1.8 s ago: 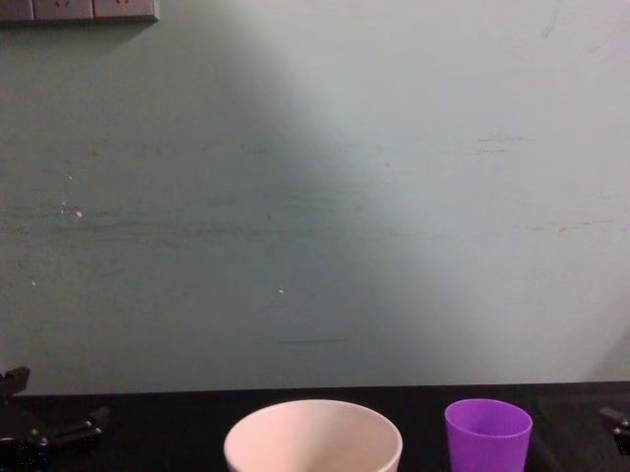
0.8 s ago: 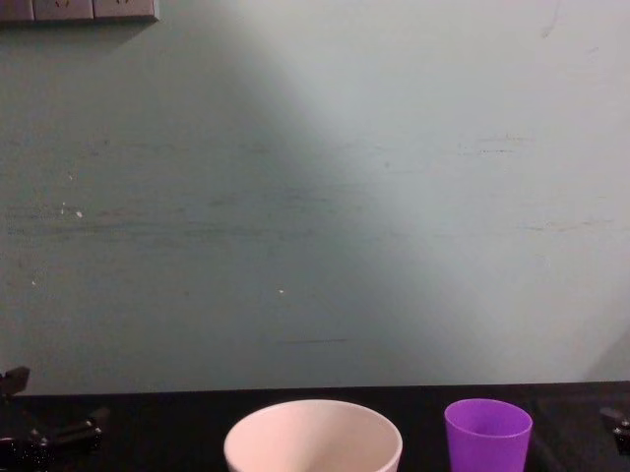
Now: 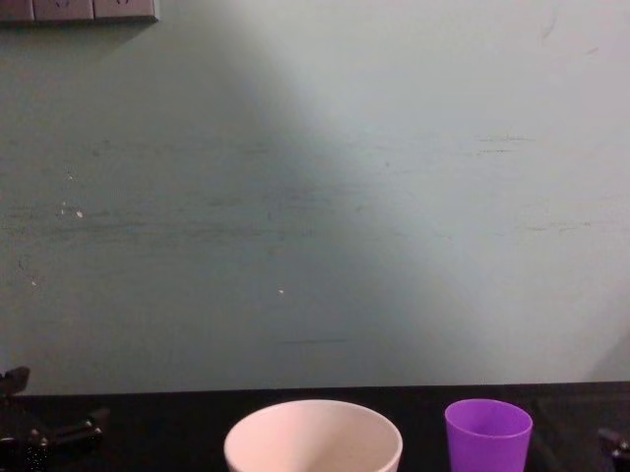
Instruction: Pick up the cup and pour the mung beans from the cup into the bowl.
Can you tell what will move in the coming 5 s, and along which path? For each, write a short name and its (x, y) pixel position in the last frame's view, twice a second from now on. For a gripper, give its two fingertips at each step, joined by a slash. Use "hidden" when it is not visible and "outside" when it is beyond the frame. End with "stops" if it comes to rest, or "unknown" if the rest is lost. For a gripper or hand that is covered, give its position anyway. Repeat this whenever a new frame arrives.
purple plastic cup: (487, 456) (487, 456) (487, 456) (487, 456) (487, 456) (487, 456) (487, 456) (488, 455) (489, 419) (492, 387) (493, 381)
right gripper: (603, 437)/(628, 403) (548, 465)/(614, 423) (492, 465)/(566, 428) (466, 463)/(537, 431) (454, 464)/(524, 433) (447, 463)/(516, 433) (445, 460)/(512, 432) (448, 455)/(512, 428) (450, 412)/(514, 388) (451, 377)/(517, 354) (452, 371)/(518, 348)

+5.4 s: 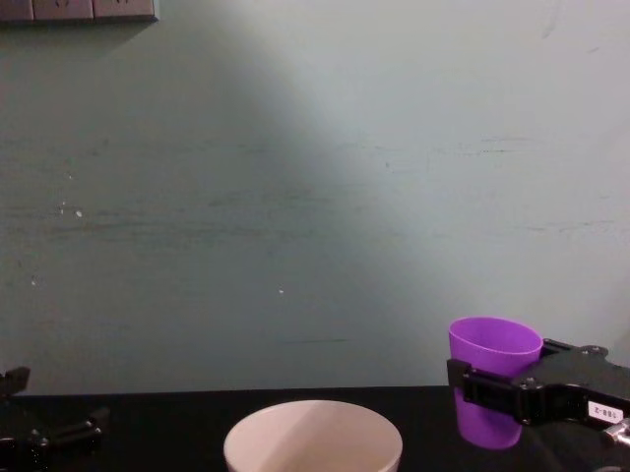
purple plastic cup: (493, 381) (493, 381) (493, 381) (493, 381) (493, 381) (493, 381) (493, 381) (494, 381) (478, 371) (452, 358) (420, 357)
right gripper: (452, 371)/(518, 348) (452, 371)/(518, 348) (452, 371)/(518, 348) (452, 371)/(518, 348) (452, 371)/(518, 348) (452, 371)/(518, 348) (452, 371)/(518, 348) (452, 372)/(518, 348) (436, 372)/(498, 334) (412, 371)/(466, 314) (386, 382)/(421, 311)

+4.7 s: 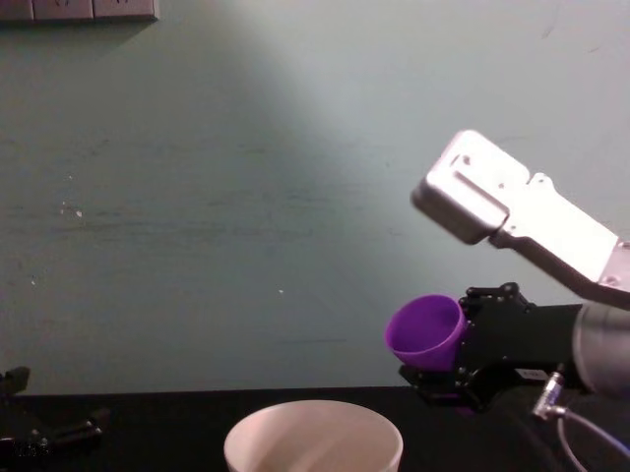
purple plastic cup: (442, 353) (406, 360) (388, 364) (372, 367) (365, 369) (359, 373) (356, 376) stops
mung beans: hidden hidden hidden hidden hidden hidden (345, 403) (341, 405) (340, 407) (336, 409) (334, 410)
right gripper: (404, 372)/(454, 308) (374, 389)/(399, 313) (359, 400)/(370, 322) (348, 407)/(348, 326) (346, 410)/(339, 331) (347, 413)/(332, 337) (349, 415)/(328, 341) (350, 416)/(326, 342) (351, 417)/(325, 343) (351, 419)/(322, 344) (350, 421)/(320, 344)

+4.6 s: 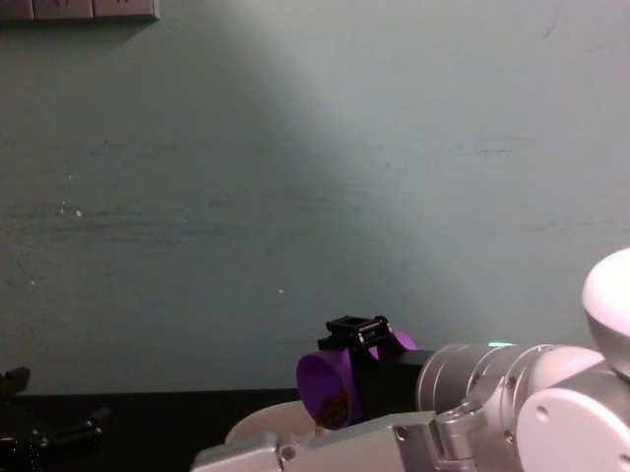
purple plastic cup: (352, 379) (352, 379) (352, 379) (351, 379) (352, 378) (352, 377) (351, 376) (348, 376) (348, 374) (348, 373) (345, 367)
mung beans: (335, 410) (334, 411) (333, 411) (333, 411) (334, 411) (334, 412) (333, 412) (331, 413) (324, 419) (312, 439) hidden
right gripper: (350, 420)/(321, 344) (350, 421)/(320, 344) (350, 422)/(318, 344) (350, 422)/(318, 344) (351, 422)/(318, 344) (351, 422)/(318, 344) (351, 422)/(316, 343) (350, 421)/(313, 343) (350, 420)/(310, 343) (354, 419)/(308, 345) (353, 411)/(301, 345)

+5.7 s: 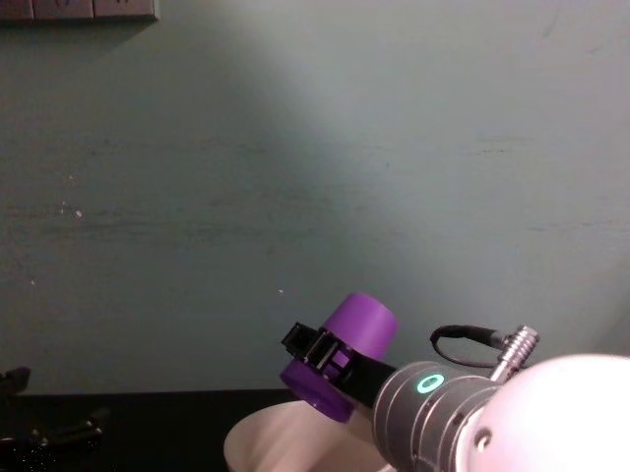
purple plastic cup: (340, 358) (342, 347) (372, 340) (420, 335) (469, 330) (485, 350) (478, 380) (464, 383) (462, 400) (460, 416) (459, 430)
right gripper: (348, 399)/(288, 347) (348, 393)/(291, 332) (367, 380)/(334, 318) (399, 363)/(404, 304) (432, 346)/(474, 291) (443, 354)/(502, 312) (438, 373)/(500, 348) (427, 370)/(491, 352) (424, 377)/(489, 358) (422, 384)/(488, 363) (431, 388)/(497, 367)

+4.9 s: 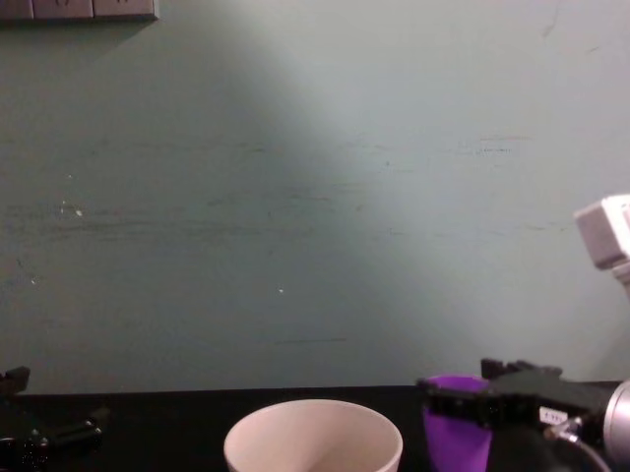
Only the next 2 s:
right gripper: (420, 389)/(486, 368) (472, 384)/(541, 362) (523, 378)/(595, 357) (532, 385)/(604, 365) (532, 385)/(603, 366)

